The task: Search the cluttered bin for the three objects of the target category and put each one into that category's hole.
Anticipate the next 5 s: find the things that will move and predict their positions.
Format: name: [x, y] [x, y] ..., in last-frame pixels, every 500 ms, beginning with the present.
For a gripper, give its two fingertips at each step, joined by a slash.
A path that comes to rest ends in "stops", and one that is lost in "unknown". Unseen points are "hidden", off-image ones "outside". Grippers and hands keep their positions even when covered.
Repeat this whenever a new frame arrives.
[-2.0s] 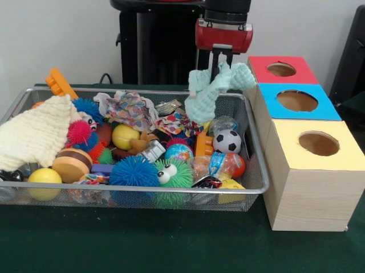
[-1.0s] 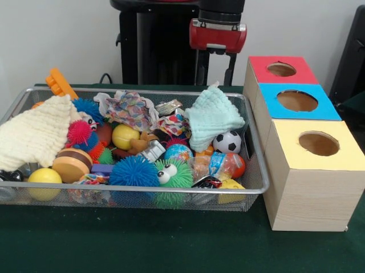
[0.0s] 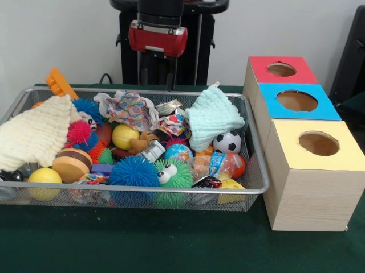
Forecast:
gripper: [163, 88]/[143, 85] [173, 98]/[154, 95] [165, 105]/[147, 103] [155, 107]/[137, 104] [155, 104]/[136, 102] [149, 90]/[129, 88] [139, 95]/[119, 92] [134, 101]/[112, 98] [139, 109]/[116, 105] [150, 121]/[129, 118] [153, 126]/[133, 124]

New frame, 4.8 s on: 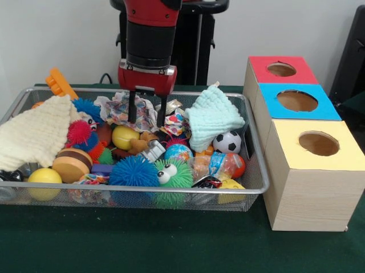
small brown plush animal: [143, 144] [143, 144] [143, 144] [143, 144] [143, 144] [144, 145] [146, 148] [147, 147] [148, 144] [136, 124] [129, 106]
crumpled patterned paper: [128, 111] [128, 111] [128, 111] [129, 111] [128, 111] [128, 111] [128, 111] [128, 111] [128, 112] [118, 104] [131, 122]
crushed silver can: [150, 154] [150, 154] [150, 154] [150, 154] [150, 154] [150, 154] [147, 154] [144, 154] [143, 153] [139, 148] [147, 147]
gripper: [153, 125]/[133, 123] [155, 129]/[135, 127] [156, 134]/[136, 131] [159, 140]/[140, 138] [157, 146]/[138, 143] [156, 149]/[137, 147] [156, 152]/[137, 149] [146, 153]/[146, 153] [145, 151]/[145, 151] [132, 125]/[132, 125] [119, 103]/[119, 103]

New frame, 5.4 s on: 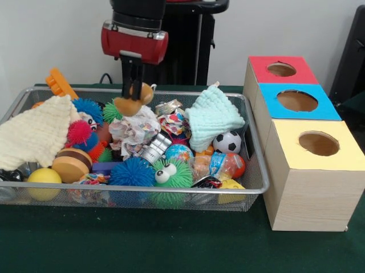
small brown plush animal: [133, 100] [173, 88] [202, 61] [222, 33] [235, 26] [242, 27] [252, 30] [263, 35] [271, 40] [276, 41] [279, 43]
gripper: [128, 97]/[128, 97] [167, 85]/[167, 85] [202, 54]/[202, 54] [217, 26]/[217, 26] [232, 19]/[232, 19] [240, 22]/[240, 22] [249, 24]/[249, 24] [263, 30]/[263, 30] [270, 34]/[270, 34] [276, 36]/[276, 36] [278, 38]/[278, 38]

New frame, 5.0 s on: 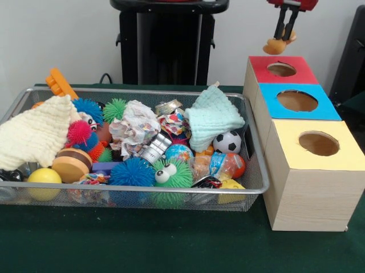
small brown plush animal: [279, 43] [283, 44] [285, 47] [284, 50] [282, 51] [284, 47] [290, 39] [293, 40] [290, 43] [289, 49] [286, 59]
gripper: [278, 38]/[278, 38] [282, 40]/[282, 40] [285, 43]/[285, 43] [285, 50]/[285, 50] [281, 51]/[281, 51] [280, 45]/[280, 45] [288, 36]/[288, 36] [290, 37]/[290, 37] [287, 40]/[287, 40] [286, 45]/[286, 45] [283, 55]/[283, 55]

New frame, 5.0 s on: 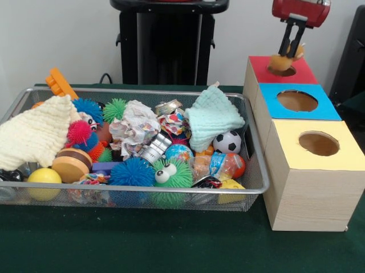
small brown plush animal: [286, 59] [285, 61] [285, 63] [285, 65] [284, 66] [284, 66] [285, 66] [285, 66] [283, 64] [280, 65] [279, 65]
gripper: [283, 55]/[283, 55] [282, 58]/[282, 58] [283, 59]/[283, 59] [281, 62]/[281, 62] [279, 63]/[279, 63] [282, 62]/[282, 62] [282, 62]/[282, 62] [282, 62]/[282, 62] [291, 64]/[273, 60] [289, 64]/[271, 59] [286, 63]/[268, 58]

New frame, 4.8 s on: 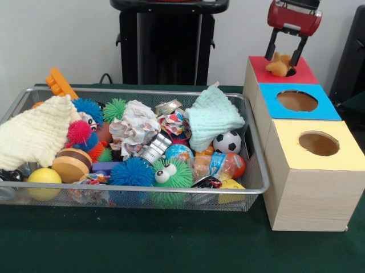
gripper: [286, 63]/[268, 59] [288, 61]/[270, 56] [291, 52]/[273, 48] [293, 46]/[274, 42] [292, 46]/[274, 42] [281, 44]/[281, 44] [280, 45]/[280, 45] [277, 46]/[277, 46] [275, 52]/[275, 52] [272, 57]/[272, 57] [269, 61]/[269, 61]

